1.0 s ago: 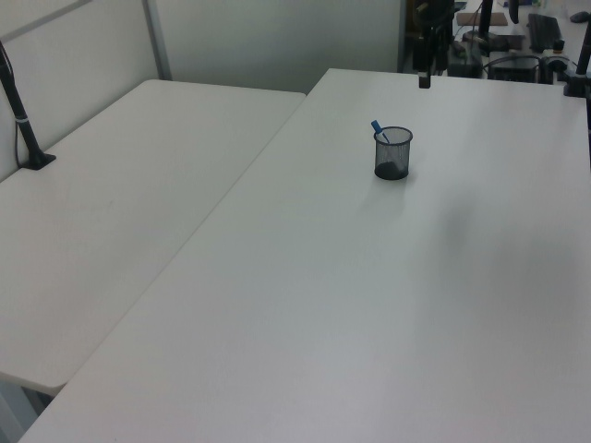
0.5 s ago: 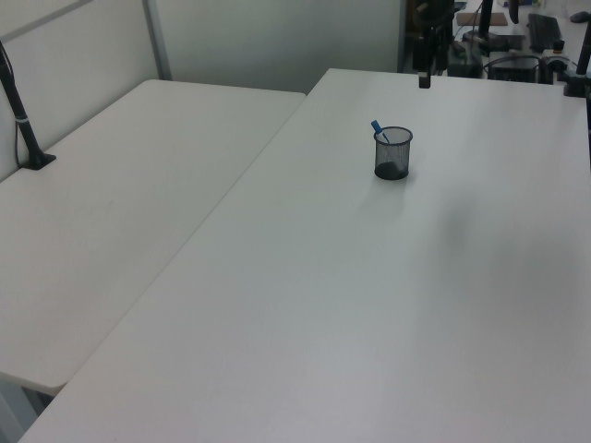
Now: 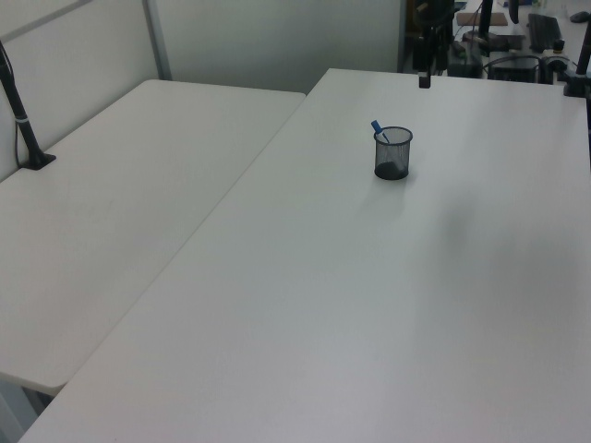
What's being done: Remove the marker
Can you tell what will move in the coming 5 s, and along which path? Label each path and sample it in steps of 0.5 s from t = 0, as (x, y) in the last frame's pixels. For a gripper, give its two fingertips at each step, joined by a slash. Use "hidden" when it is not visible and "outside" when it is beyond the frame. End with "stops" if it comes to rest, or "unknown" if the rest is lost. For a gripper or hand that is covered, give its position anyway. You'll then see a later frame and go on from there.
blue and white marker: (389, 147) (389, 147) (389, 147) (389, 147) (389, 147) (389, 147) (389, 147) (389, 145) (386, 120) (393, 104) (431, 154)
gripper: (441, 71)/(425, 88) (431, 69)/(415, 85) (391, 87)/(372, 101) (374, 110)/(356, 123) (370, 114)/(357, 125) (371, 118)/(360, 129) (375, 128)/(368, 136) (373, 130)/(370, 133) (372, 98)/(368, 101) (380, 78)/(376, 80) (410, 136)/(407, 139)

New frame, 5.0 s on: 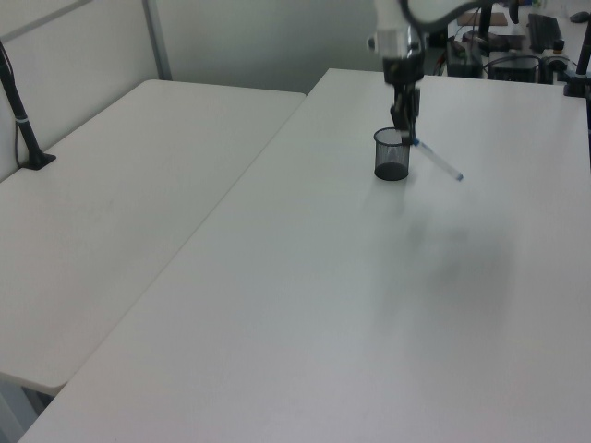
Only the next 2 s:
blue and white marker: (433, 157) (439, 207) (434, 228) (433, 231) (436, 223)
gripper: (410, 142)/(408, 145) (413, 200)/(412, 204) (415, 194)/(411, 206) (409, 165)/(400, 185) (419, 96)/(405, 112)

